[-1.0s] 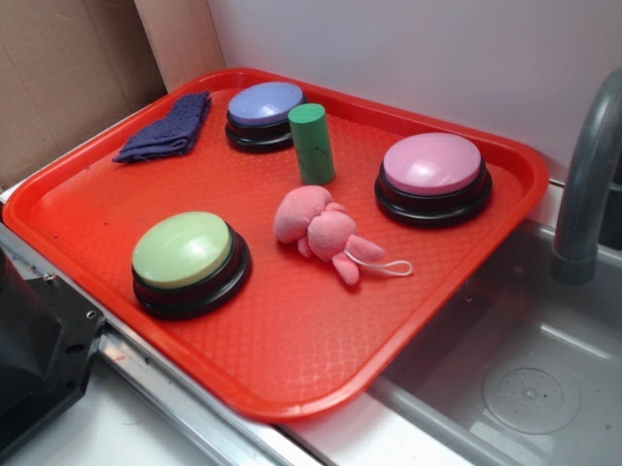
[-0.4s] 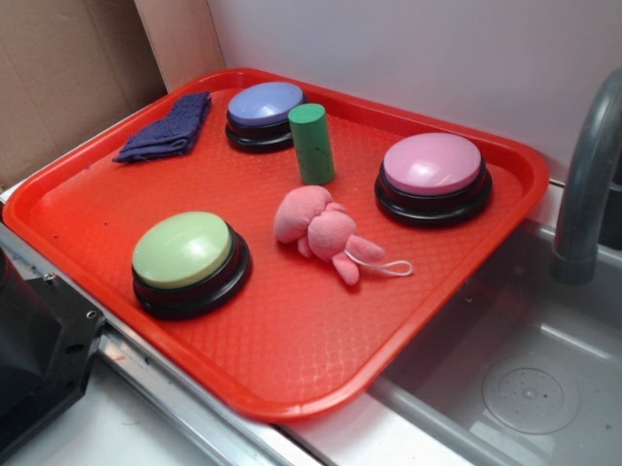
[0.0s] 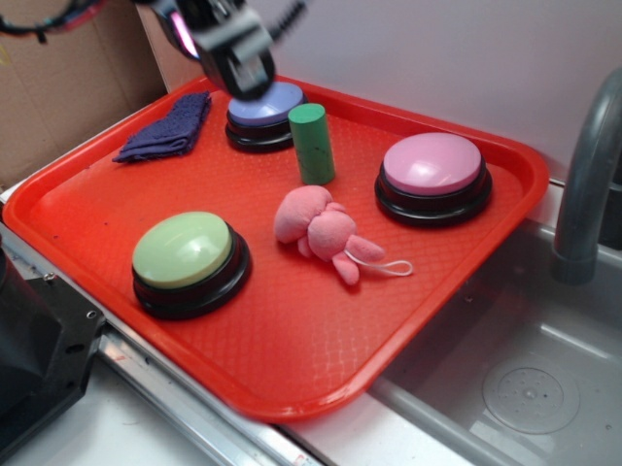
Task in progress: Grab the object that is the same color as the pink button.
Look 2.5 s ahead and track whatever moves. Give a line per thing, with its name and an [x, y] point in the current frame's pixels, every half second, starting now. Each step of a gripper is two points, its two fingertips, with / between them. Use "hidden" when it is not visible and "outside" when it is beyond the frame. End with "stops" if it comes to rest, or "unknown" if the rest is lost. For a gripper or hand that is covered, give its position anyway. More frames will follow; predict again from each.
pink plush toy: [324, 230] [324, 230] [324, 230] [348, 220] [345, 208] [303, 190]
robot's right gripper: [212, 61]/[251, 89] [261, 185]/[294, 234] [272, 208]/[303, 258] [323, 230]/[354, 271] [323, 243]/[345, 270] [281, 222]/[299, 245]

